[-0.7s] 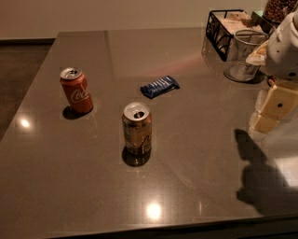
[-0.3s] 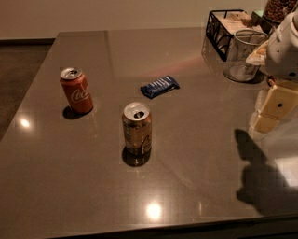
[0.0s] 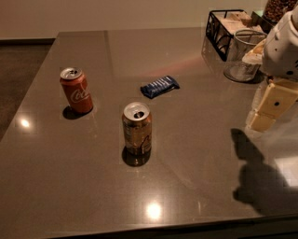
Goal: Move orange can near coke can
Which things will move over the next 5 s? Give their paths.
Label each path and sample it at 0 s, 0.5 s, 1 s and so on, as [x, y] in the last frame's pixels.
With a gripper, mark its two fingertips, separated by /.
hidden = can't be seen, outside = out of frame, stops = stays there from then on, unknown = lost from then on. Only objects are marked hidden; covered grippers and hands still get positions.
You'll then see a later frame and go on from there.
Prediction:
orange can: [137, 129] [137, 129] [137, 129] [137, 129] [137, 129] [136, 127] [134, 124] [131, 120] [119, 109] [107, 100] [103, 99]
robot gripper: [250, 135]/[243, 60] [224, 138]/[212, 65] [198, 143]/[185, 72] [172, 150]/[160, 80] [147, 156]/[135, 87] [137, 147]/[129, 92] [127, 137]/[124, 97] [118, 127]/[117, 98] [105, 114]/[105, 88] [92, 104]/[92, 80] [87, 102]/[88, 79]

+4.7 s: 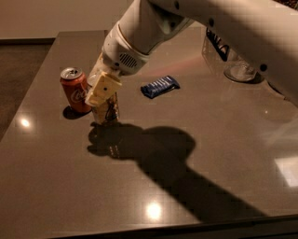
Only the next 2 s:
robot gripper: [88, 103]/[89, 79] [86, 101]/[88, 79] [84, 100]/[87, 78] [83, 101]/[89, 75] [81, 109]/[97, 67]

